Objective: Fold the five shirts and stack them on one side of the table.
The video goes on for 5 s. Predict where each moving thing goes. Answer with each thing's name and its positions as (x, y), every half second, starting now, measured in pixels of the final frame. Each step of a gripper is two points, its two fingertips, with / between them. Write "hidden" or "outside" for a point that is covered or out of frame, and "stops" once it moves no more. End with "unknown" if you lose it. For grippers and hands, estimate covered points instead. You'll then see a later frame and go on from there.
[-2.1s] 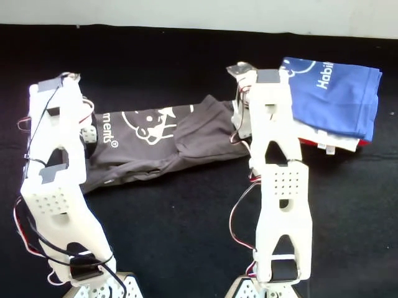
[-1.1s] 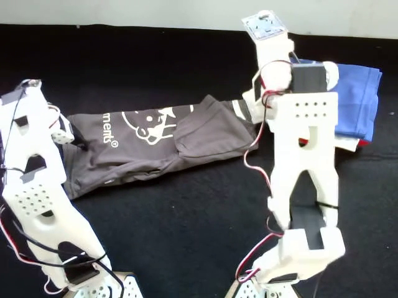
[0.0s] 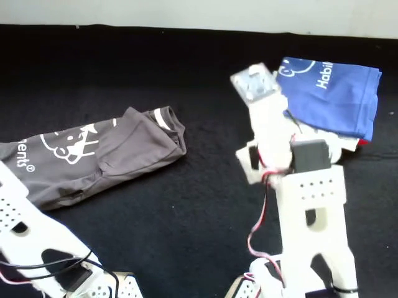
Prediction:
dark gray printed T-shirt: (86, 160) (103, 155) (130, 147) (139, 148) (141, 150) (141, 150) (142, 151) stops
left gripper: outside (58, 134)/(53, 135) (145, 118)/(140, 118) (156, 126)/(147, 125) (131, 136)/(117, 135) (147, 159)/(140, 157) (157, 158)/(152, 156) (192, 161)/(187, 158) (155, 148)/(150, 146) (150, 155)/(145, 153) (195, 167)/(191, 164)
right gripper: (248, 164)/(267, 158) (253, 206)/(269, 201) (261, 230)/(276, 227) (265, 231)/(279, 229) stops

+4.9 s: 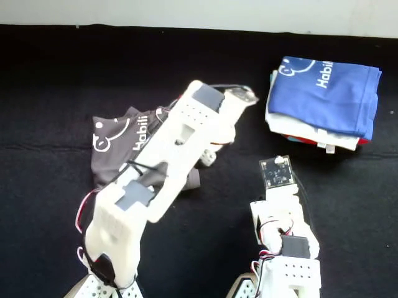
left gripper: (200, 166)/(195, 163) (165, 169)/(160, 166) (205, 189)/(200, 186) (136, 134)/(131, 133) (118, 137)/(113, 136) (112, 137)/(106, 136) (98, 132)/(92, 132) (73, 127)/(68, 128) (53, 129)/(47, 131) (37, 135)/(32, 137) (27, 138)/(22, 140)
right gripper: (265, 231)/(280, 228) (265, 231)/(280, 228) (265, 231)/(280, 228) (259, 223)/(275, 220) (211, 184)/(225, 176) (190, 175)/(202, 167) (193, 161)/(204, 155) (177, 140)/(189, 133) (154, 134)/(166, 126) (143, 139)/(155, 131) (141, 148)/(146, 144)

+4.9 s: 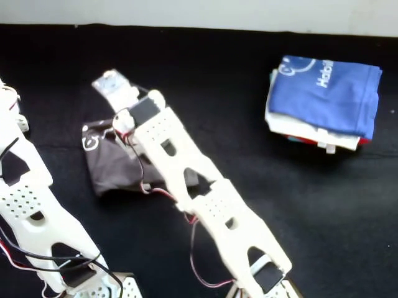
dark gray printed T-shirt: (140, 151) (140, 150) (140, 150) (141, 146) (141, 142) (141, 140) (141, 140) (141, 140) (145, 140) stops
left gripper: (27, 138)/(22, 140) (27, 138)/(22, 141) (26, 138)/(21, 141) (26, 138)/(21, 141) (26, 138)/(21, 141) (26, 138)/(21, 141) (26, 138)/(21, 141) (27, 138)/(22, 141) (27, 138)/(22, 141) (27, 138)/(22, 141) (38, 147)/(32, 149)
right gripper: (139, 150)/(145, 145) (151, 138)/(156, 135) (162, 127)/(168, 124) (164, 128)/(169, 125) (164, 131)/(170, 128) (166, 140)/(175, 135) (172, 157)/(183, 151) (177, 166)/(184, 162) (191, 159)/(198, 156) (200, 160)/(206, 157) (198, 139)/(207, 136)

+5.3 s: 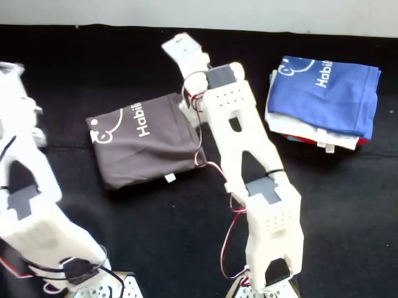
dark gray printed T-shirt: (147, 141) (147, 141) (151, 140) (152, 140) (151, 140) (153, 138) (176, 124) (227, 94) (284, 65) (310, 85) (317, 94)
left gripper: (44, 153)/(39, 155) (100, 186)/(94, 186) (102, 189)/(96, 189) (89, 186)/(83, 187) (57, 171)/(51, 173) (57, 174)/(51, 176) (57, 177)/(51, 179) (60, 180)/(54, 182) stops
right gripper: (196, 127)/(206, 122) (179, 118)/(187, 115) (186, 121)/(194, 117) (184, 114)/(198, 110) (159, 132)/(176, 128) (168, 135)/(174, 134) (194, 120)/(199, 119) (241, 89)/(247, 89) (289, 64)/(295, 65) (326, 78)/(332, 79) (342, 86)/(348, 87)

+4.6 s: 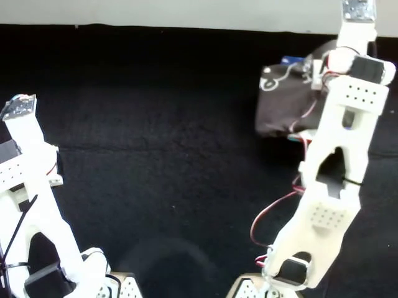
dark gray printed T-shirt: (313, 91) (318, 95) (322, 99) (324, 100) (326, 100) stops
left gripper: (60, 180)/(54, 182) (60, 180)/(55, 182) (61, 179)/(55, 181) (65, 185)/(59, 187) (69, 191)/(63, 193) (75, 199)/(69, 201) (88, 217)/(82, 217) (102, 234)/(96, 234) (111, 235)/(105, 236) (114, 235)/(108, 236) (114, 237)/(108, 237)
right gripper: (333, 83)/(339, 84) (344, 87)/(350, 88) (356, 91)/(362, 92) (351, 85)/(363, 87) (346, 80)/(363, 83) (337, 87)/(357, 90) (309, 146)/(323, 147) (281, 205)/(290, 204) (271, 229)/(278, 228) (269, 235)/(275, 234) (269, 235)/(275, 235)

